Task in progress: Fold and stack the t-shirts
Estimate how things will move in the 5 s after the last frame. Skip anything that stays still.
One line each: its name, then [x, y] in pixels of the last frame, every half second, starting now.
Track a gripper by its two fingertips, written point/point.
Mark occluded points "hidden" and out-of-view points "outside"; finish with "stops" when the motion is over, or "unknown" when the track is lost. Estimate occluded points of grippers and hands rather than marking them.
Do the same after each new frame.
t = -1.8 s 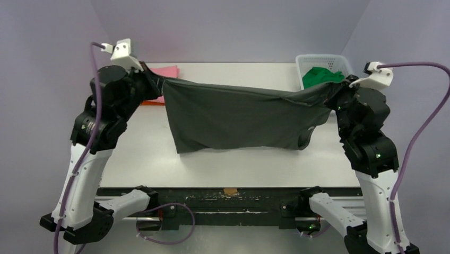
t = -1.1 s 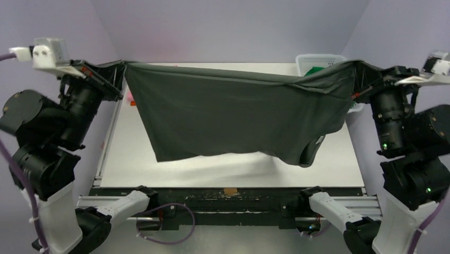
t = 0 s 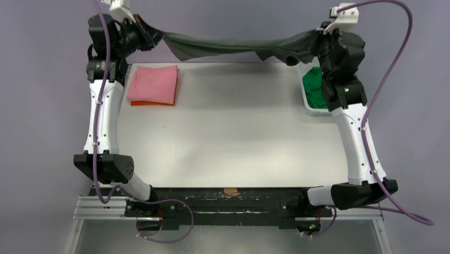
dark grey t-shirt: [240, 47] [240, 96] [242, 113] [241, 120] [241, 124] [241, 124] [241, 124] [241, 124] [241, 127] [240, 133] [240, 128]
robot's left gripper: [163, 33]/[163, 33] [188, 116]/[188, 116] [178, 142]/[178, 142] [175, 154]/[175, 154] [169, 164]/[174, 161] [167, 161]/[183, 151] [171, 163]/[183, 156] [176, 157]/[180, 154] [178, 156]/[178, 156] [173, 161]/[173, 161] [177, 145]/[177, 145]
robot's right gripper: [318, 32]/[318, 32] [293, 119]/[293, 119] [295, 154]/[295, 154] [295, 166]/[295, 166] [292, 170]/[301, 175] [279, 166]/[292, 169] [277, 174]/[289, 176] [277, 170]/[283, 171] [281, 172]/[281, 172] [283, 184]/[283, 184] [284, 158]/[284, 158]

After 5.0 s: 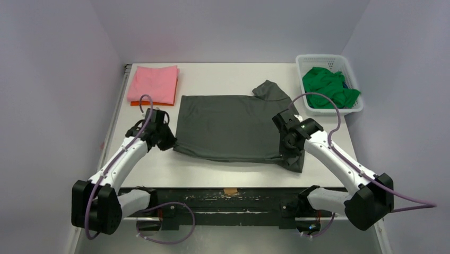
dark grey t-shirt: [240, 128] [240, 124] [240, 121] [240, 121] [240, 119] [240, 121] [240, 146] [239, 151] stops
robot's left gripper: [177, 144]/[177, 144] [176, 133]/[176, 133] [175, 118]/[179, 115] [180, 120]/[195, 110] [188, 122]/[202, 112] [185, 124]/[200, 115] [182, 156]/[197, 147] [172, 160]/[190, 150] [170, 129]/[186, 120] [173, 132]/[180, 128] [170, 130]/[177, 127]
robot's right gripper: [285, 157]/[285, 157] [282, 135]/[282, 135] [275, 113]/[280, 113] [268, 118]/[284, 119] [263, 127]/[278, 129] [264, 128]/[279, 130] [264, 157]/[279, 157] [269, 154]/[288, 155] [263, 116]/[280, 120] [252, 90]/[267, 93] [250, 93]/[264, 95]

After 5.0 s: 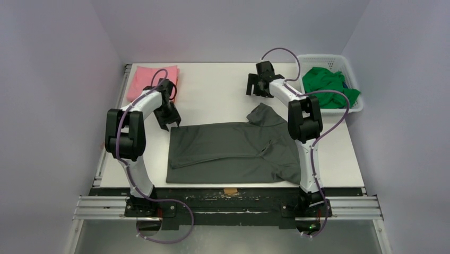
dark grey t-shirt: [238, 151] [238, 151] [238, 151] [238, 151] [238, 152] [238, 154] [236, 157] stops
robot's left gripper: [170, 130]/[177, 127] [173, 129]/[177, 128] [175, 134]/[175, 134] [175, 133]/[175, 133] [175, 135]/[175, 135] [174, 140]/[174, 140] [173, 145]/[173, 145] [171, 145]/[171, 145] [169, 147]/[169, 147] [157, 152]/[172, 146] [188, 142]/[205, 136]
robot's right gripper: [250, 93]/[264, 95] [249, 94]/[262, 95] [250, 94]/[262, 95] [257, 102]/[267, 102] [263, 103]/[263, 103] [267, 114]/[267, 114] [278, 129]/[278, 129] [278, 145]/[278, 145] [274, 169]/[287, 171] [273, 157]/[291, 160] [264, 163]/[280, 169]

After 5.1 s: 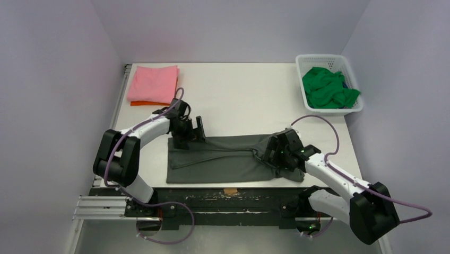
dark grey t-shirt: [235, 159] [229, 143] [236, 133] [237, 132] [237, 132] [237, 132] [237, 134] [237, 135] [237, 121] [237, 115] [237, 113]
robot's left gripper: [189, 148]/[206, 142] [195, 151]/[211, 144] [230, 164]/[246, 158] [231, 162]/[249, 158] [210, 174]/[227, 173] [220, 181]/[223, 181] [222, 184]/[222, 184] [222, 184]/[222, 184] [227, 151]/[227, 151] [223, 125]/[223, 125] [224, 118]/[224, 118]
robot's right gripper: [263, 159]/[279, 166] [258, 118]/[272, 124] [236, 90]/[248, 91] [233, 84]/[246, 84] [250, 123]/[265, 124] [253, 166]/[267, 167] [255, 181]/[262, 181] [257, 183]/[257, 183] [250, 152]/[250, 152] [252, 124]/[252, 124] [255, 115]/[255, 115]

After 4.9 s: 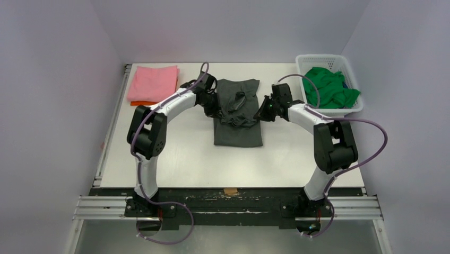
dark grey t-shirt: [237, 113] [237, 112] [237, 112] [237, 111] [236, 110] [236, 110] [236, 115] [233, 135] [233, 132] [233, 125] [233, 121]
robot's left gripper: [224, 118]/[224, 118] [209, 116]/[225, 108] [199, 138]/[216, 131] [196, 145]/[213, 139] [208, 144]/[220, 140] [219, 142]/[221, 141] [219, 143]/[219, 143] [213, 170]/[213, 170] [211, 136]/[211, 136] [213, 110]/[213, 110] [210, 108]/[214, 106]
robot's right gripper: [255, 117]/[255, 117] [250, 103]/[260, 108] [238, 124]/[250, 125] [218, 100]/[229, 100] [250, 124]/[262, 126] [257, 138]/[263, 141] [258, 142]/[258, 142] [259, 169]/[259, 169] [259, 136]/[259, 136] [260, 108]/[260, 108] [254, 103]/[257, 104]

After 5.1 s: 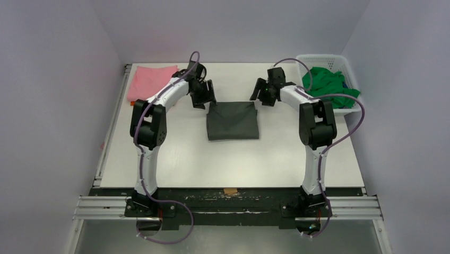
dark grey t-shirt: [233, 121] [233, 121] [232, 119] [214, 109] [183, 93] [168, 83] [161, 76] [156, 83] [153, 83] stops
robot's left gripper: [206, 108]/[216, 104] [202, 119]/[215, 114] [219, 121]/[219, 121] [199, 101]/[199, 101] [171, 78]/[171, 78] [159, 62]/[159, 62] [146, 60]/[146, 60] [142, 75]/[142, 75] [122, 70]/[141, 70] [129, 69]/[148, 64] [173, 122]/[191, 119]
robot's right gripper: [252, 99]/[261, 102] [253, 105]/[265, 110] [258, 111]/[272, 115] [263, 112]/[278, 116] [265, 114]/[280, 118] [266, 115]/[281, 119] [266, 117]/[281, 121] [266, 118]/[281, 122] [267, 117]/[282, 122] [272, 115]/[288, 120] [280, 122]/[297, 129]

